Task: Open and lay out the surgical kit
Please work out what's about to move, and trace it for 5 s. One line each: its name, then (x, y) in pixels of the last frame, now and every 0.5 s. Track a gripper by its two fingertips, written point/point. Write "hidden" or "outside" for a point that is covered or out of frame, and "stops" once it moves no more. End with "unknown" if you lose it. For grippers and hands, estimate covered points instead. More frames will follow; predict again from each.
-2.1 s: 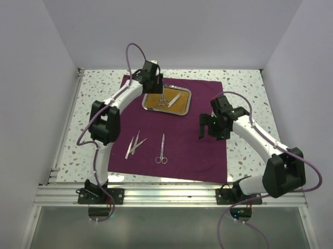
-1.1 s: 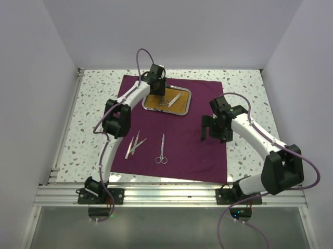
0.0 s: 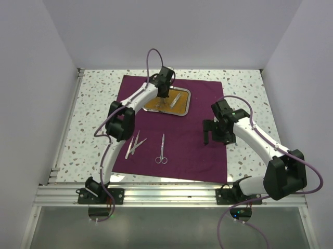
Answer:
steel ring-handled forceps: (161, 101) (155, 116) (157, 142) (158, 149) stops
robot's left gripper: (162, 96)/(162, 96) (158, 102)/(158, 102) (158, 138)/(158, 138) (159, 127)/(172, 128) (155, 92)/(163, 93) (159, 98)/(165, 99) (163, 98)/(163, 98) (160, 98)/(160, 98) (158, 109)/(158, 109) (156, 118)/(166, 118) (163, 98)/(169, 97)
robot's right gripper: (206, 144)/(223, 144) (204, 142)/(221, 142) (201, 142)/(218, 143) (202, 145)/(219, 146) (204, 144)/(221, 145) (206, 146)/(224, 148) (207, 146)/(224, 148) (204, 141)/(221, 142) (198, 135)/(214, 136) (195, 133)/(211, 133) (201, 138)/(218, 138)

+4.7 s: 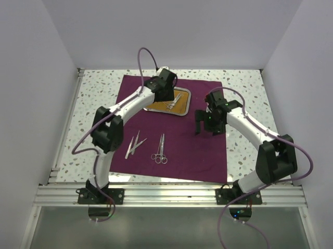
steel ring-handled forceps: (167, 104) (167, 104) (167, 104) (166, 104) (162, 103) (159, 103) stops
robot's left gripper: (161, 99)/(170, 98) (161, 102)/(167, 101) (162, 102)/(164, 101) (163, 101)/(163, 101) (151, 96)/(151, 96) (152, 94)/(159, 93) (159, 102)/(165, 101) (157, 103)/(163, 102) (158, 103)/(162, 103) (157, 103)/(159, 103) (157, 103)/(157, 103)
robot's right gripper: (196, 134)/(212, 134) (206, 143)/(223, 144) (207, 147)/(225, 147) (207, 147)/(225, 147) (206, 148)/(224, 148) (204, 147)/(222, 148) stops

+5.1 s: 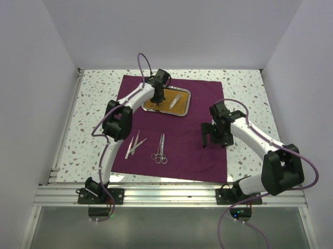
steel ring-handled forceps: (157, 102) (155, 86) (156, 137) (159, 148) (163, 148) stops
robot's left gripper: (157, 102)/(157, 102) (157, 87)/(157, 87) (158, 136)/(158, 136) (159, 145)/(162, 145) (164, 128)/(175, 127) (158, 114)/(167, 114) (148, 114)/(157, 115) (135, 120)/(143, 120) (132, 119)/(140, 120) (131, 121)/(138, 121) (130, 120)/(137, 121)
robot's right gripper: (204, 147)/(221, 147) (203, 146)/(221, 146) (203, 145)/(220, 145) (201, 144)/(218, 144) (199, 141)/(216, 141) (187, 112)/(203, 113) (171, 105)/(186, 107) (174, 109)/(187, 110) (174, 110)/(186, 111) (176, 109)/(183, 109) (181, 110)/(181, 110)

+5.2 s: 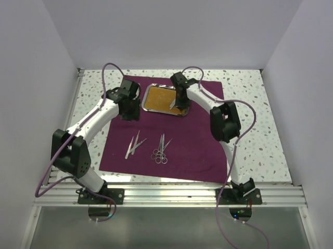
slim steel tweezers: (181, 106) hidden (210, 155) (200, 156) stops
robot's left gripper: (131, 119)/(138, 120) (132, 113)/(142, 113) (141, 108)/(150, 107) (143, 102)/(152, 101) (145, 95)/(154, 94) (144, 90)/(153, 89) (127, 99)/(145, 99) (129, 97)/(136, 96) (124, 99)/(142, 97) (122, 103)/(139, 101) (116, 106)/(134, 104)
robot's right gripper: (182, 110)/(182, 110) (196, 108)/(196, 108) (208, 155)/(208, 155) (198, 157)/(212, 159) (199, 139)/(215, 141) (186, 109)/(202, 110) (169, 85)/(186, 87) (168, 83)/(185, 85) (167, 82)/(184, 84) (174, 80)/(192, 82) (168, 78)/(185, 79)

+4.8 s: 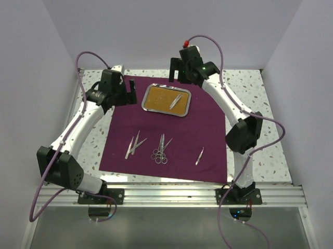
curved-tip steel tweezers: (175, 101) (175, 101) (175, 101) (178, 104) (184, 107) (184, 107) (185, 106) hidden (202, 145) (202, 153) (197, 163)
robot's left gripper: (118, 101)/(136, 99) (115, 109)/(133, 108) (117, 109)/(134, 108) (118, 112)/(135, 111) (119, 110)/(136, 109) (117, 114)/(134, 112) (117, 114)/(133, 112) (120, 113)/(136, 111) (124, 107)/(141, 106) (143, 98)/(159, 99) (158, 92)/(173, 93)
robot's right gripper: (172, 79)/(190, 81) (168, 95)/(183, 96) (171, 99)/(180, 100) (177, 100)/(177, 100) (178, 101)/(194, 100) (183, 111)/(191, 110) (186, 110)/(188, 109) (190, 106)/(190, 106) (201, 112)/(202, 112) (203, 159)/(204, 159) (193, 150)/(208, 152)

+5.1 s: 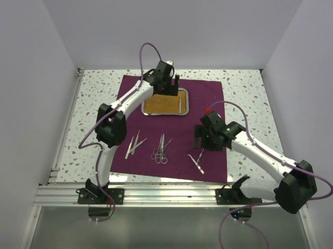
straight steel tweezers: (180, 104) (180, 104) (179, 104) (178, 103) (178, 103) (179, 105) (194, 144) (198, 161) (205, 161) stops
robot's left gripper: (161, 93)/(176, 94) (174, 106)/(188, 109) (175, 102)/(186, 104) (175, 102)/(180, 103) (178, 102)/(178, 102) (176, 98)/(176, 98) (192, 149)/(192, 149) (193, 155)/(206, 157) (179, 133)/(197, 138) (126, 91)/(149, 93) (105, 86)/(130, 85)
robot's right gripper: (194, 148)/(209, 149) (202, 148)/(218, 150) (203, 150)/(218, 151) (202, 150)/(217, 151) (202, 150)/(217, 150) (205, 145)/(221, 146) (204, 125)/(225, 125) (208, 127)/(228, 128) (197, 126)/(214, 128) (210, 112)/(228, 112) (218, 99)/(239, 97)

